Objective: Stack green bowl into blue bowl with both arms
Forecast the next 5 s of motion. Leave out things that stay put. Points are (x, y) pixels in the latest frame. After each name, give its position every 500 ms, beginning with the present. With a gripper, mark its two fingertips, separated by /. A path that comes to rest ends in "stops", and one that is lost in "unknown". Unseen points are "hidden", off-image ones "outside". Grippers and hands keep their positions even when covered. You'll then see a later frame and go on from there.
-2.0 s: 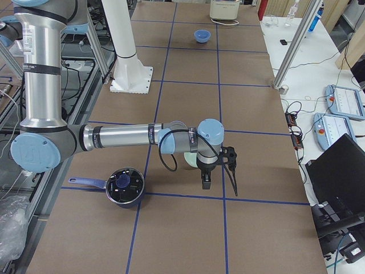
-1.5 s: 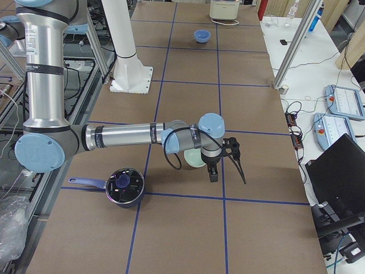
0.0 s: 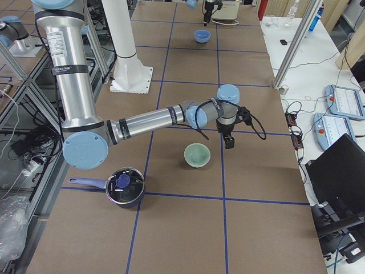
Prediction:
blue bowl: (202, 36) (202, 36) (202, 38) (205, 46) (207, 54) (206, 63) (199, 73) (196, 77) stops
robot's left gripper: (206, 24)/(203, 27) (206, 29)/(202, 33) (205, 33)/(204, 34) (207, 32)/(207, 32) (209, 42)/(209, 42) (204, 61)/(204, 61) (197, 70)/(197, 70) (195, 71)/(195, 71) (198, 69)/(197, 72) (202, 57)/(201, 62) (214, 32)/(213, 38)

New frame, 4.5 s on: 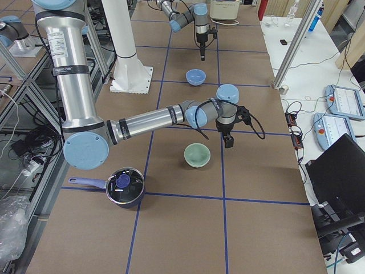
green bowl: (197, 155) (197, 155) (197, 155) (197, 155) (197, 155) (197, 155) (200, 149) (204, 143) (207, 133) (212, 97) (209, 75)
robot's left gripper: (202, 57)/(201, 62) (214, 32)/(212, 38) (219, 3)/(215, 10) outside outside outside stops
robot's right gripper: (220, 132)/(227, 146) (218, 135)/(225, 149) (213, 141)/(219, 156) (205, 152)/(212, 167) (203, 159)/(210, 174) (203, 155)/(211, 169) (203, 161)/(207, 168) (204, 162)/(204, 163) (213, 143)/(213, 144) (219, 103)/(219, 104) (207, 78)/(207, 79)

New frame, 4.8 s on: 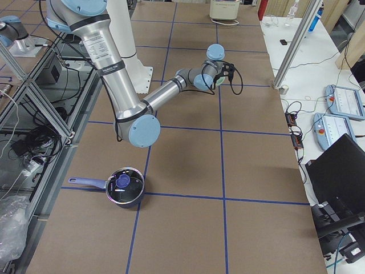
green bowl: (215, 77) (202, 71) (196, 70) (196, 73) (196, 74) (196, 76) (196, 76) (196, 76) (196, 76) hidden (196, 76)
robot's right gripper: (213, 86)/(213, 87) (199, 73)/(199, 74) (194, 76)/(193, 77) (194, 78)/(194, 78) (195, 79)/(195, 80) (194, 81)/(194, 81) (194, 81)/(194, 81) (195, 78)/(195, 83) (203, 70)/(202, 81) (224, 79)/(225, 92) (237, 115)/(240, 129)

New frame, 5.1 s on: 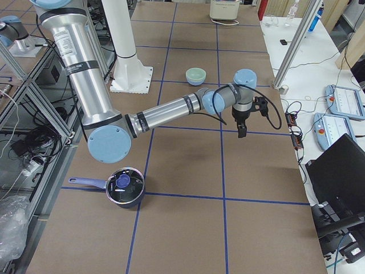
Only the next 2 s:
robot's right gripper: (237, 122)/(240, 137) (220, 163)/(223, 182) (206, 176)/(206, 197) stops

